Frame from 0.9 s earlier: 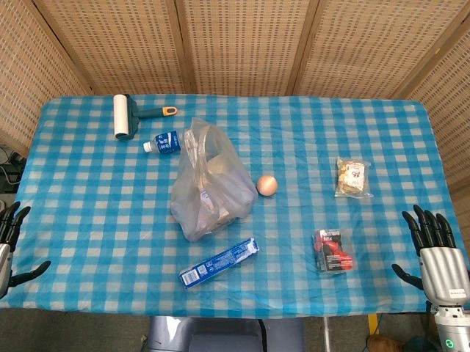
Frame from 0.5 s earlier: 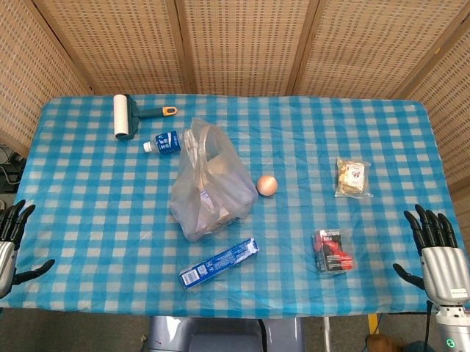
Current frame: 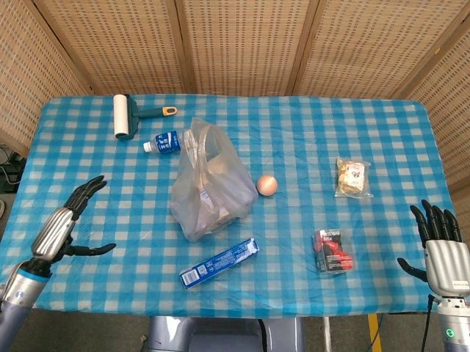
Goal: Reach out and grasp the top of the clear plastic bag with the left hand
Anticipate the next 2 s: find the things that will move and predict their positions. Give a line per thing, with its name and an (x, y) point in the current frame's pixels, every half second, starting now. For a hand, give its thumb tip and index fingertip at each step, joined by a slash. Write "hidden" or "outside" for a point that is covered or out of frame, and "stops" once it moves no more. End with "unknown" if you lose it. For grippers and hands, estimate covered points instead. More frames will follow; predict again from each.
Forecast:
left robot hand: (115, 245)/(103, 177) (181, 229)/(189, 156) (206, 213)/(214, 140) (239, 199)/(250, 137) (262, 194)/(258, 184)
right robot hand: (399, 260)/(411, 207) (406, 254)/(422, 202) stops

